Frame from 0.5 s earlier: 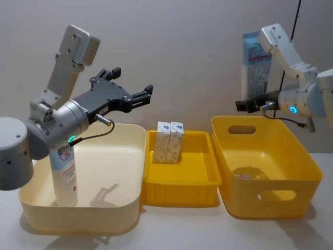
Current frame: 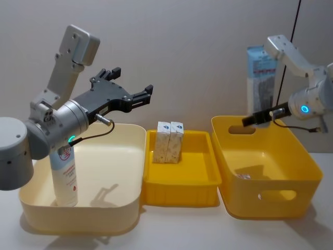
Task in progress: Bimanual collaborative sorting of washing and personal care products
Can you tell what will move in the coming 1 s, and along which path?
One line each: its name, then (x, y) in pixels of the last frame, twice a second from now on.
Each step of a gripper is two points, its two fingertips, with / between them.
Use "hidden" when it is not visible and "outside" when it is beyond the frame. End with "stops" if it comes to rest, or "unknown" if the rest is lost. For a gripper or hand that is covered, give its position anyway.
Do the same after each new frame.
blue and white pouch: (261, 86) (243, 118) (247, 166)
robot's right gripper: (245, 122)/(262, 116) (250, 137)/(267, 133) (248, 142)/(274, 138)

